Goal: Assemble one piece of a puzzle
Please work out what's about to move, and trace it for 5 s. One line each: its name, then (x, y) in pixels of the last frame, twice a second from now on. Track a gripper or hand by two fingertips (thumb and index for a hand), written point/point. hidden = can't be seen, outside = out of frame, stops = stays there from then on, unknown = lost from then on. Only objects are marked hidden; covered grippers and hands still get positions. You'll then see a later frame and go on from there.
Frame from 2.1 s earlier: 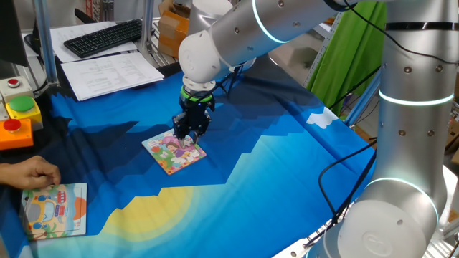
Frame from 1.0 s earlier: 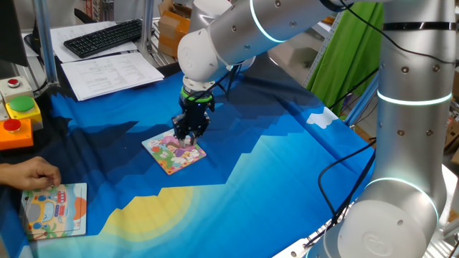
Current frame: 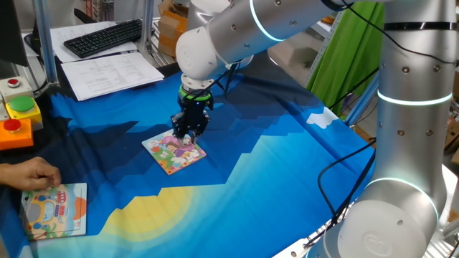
gripper: (182, 144)/(189, 143) (177, 146)/(193, 143) (179, 146)/(191, 143) (183, 145)/(186, 144) (184, 144)/(185, 144) (177, 143)/(190, 141) (173, 144)/(190, 142) (173, 144)/(190, 141) (173, 144)/(189, 142) (176, 144)/(185, 142) (177, 142)/(184, 141)

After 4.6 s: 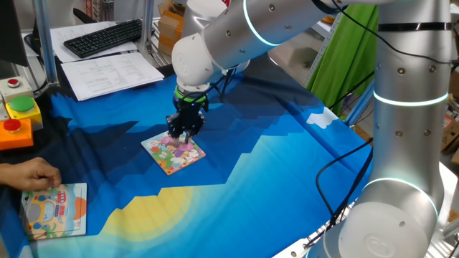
hand on the left: (50, 182)/(57, 186) (50, 182)/(57, 186) (50, 182)/(57, 186) (55, 178)/(62, 180) (95, 158)/(104, 152) (163, 133)/(171, 127) (153, 129)/(157, 125) (142, 135)/(150, 131) (148, 141)/(164, 137) (164, 148)/(174, 143) (180, 156)/(185, 149)
gripper: (176, 143)/(185, 142) (177, 142)/(184, 141) (177, 142)/(184, 141) (177, 142)/(184, 141) (177, 142)/(184, 141) (177, 140)/(183, 139) (171, 140)/(188, 137) (172, 139)/(189, 136) (176, 135)/(192, 132) (179, 132)/(195, 128) (181, 132)/(197, 128)

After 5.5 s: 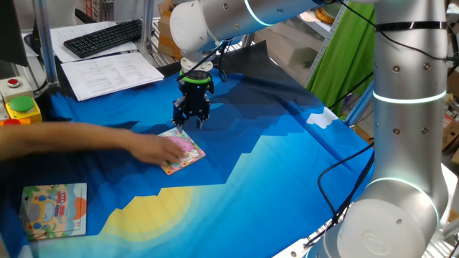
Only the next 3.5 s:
hand on the left: (178, 162)/(185, 156) (178, 162)/(188, 156) (179, 163)/(191, 156) (142, 171)/(153, 164) (79, 184)/(86, 179) (16, 198)/(20, 194) (4, 201)/(8, 197) (5, 201)/(9, 198)

